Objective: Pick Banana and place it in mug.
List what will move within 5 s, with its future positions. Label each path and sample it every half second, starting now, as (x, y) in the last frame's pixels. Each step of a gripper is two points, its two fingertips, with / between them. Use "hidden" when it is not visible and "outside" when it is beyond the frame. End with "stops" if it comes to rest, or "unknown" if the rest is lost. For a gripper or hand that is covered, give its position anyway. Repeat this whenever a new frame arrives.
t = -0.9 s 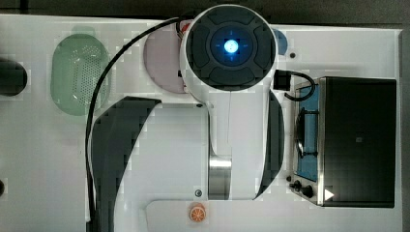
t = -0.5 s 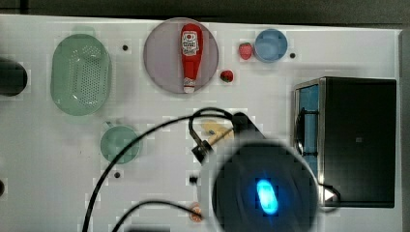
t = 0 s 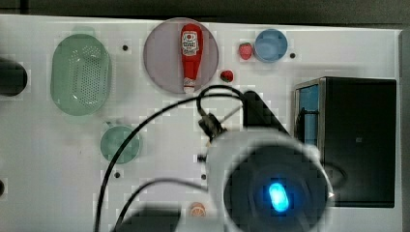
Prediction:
peeled yellow banana: (217, 133) hidden hidden (217, 133) (212, 129) hidden (225, 113) stops
gripper: (243, 169)/(214, 131) (220, 157)/(197, 133) (222, 151)/(199, 134) (227, 147)/(206, 132) (221, 146)/(205, 136) (218, 137)/(206, 130) (224, 142)/(212, 134) (230, 140)/(215, 130) (201, 152)/(184, 141) (122, 169)/(108, 159) (96, 160)/(85, 150)

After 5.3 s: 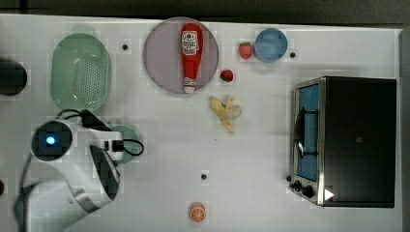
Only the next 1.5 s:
gripper: (109, 158)/(98, 149) (120, 160)/(107, 148) (125, 156)/(105, 135) (137, 153)/(117, 127)

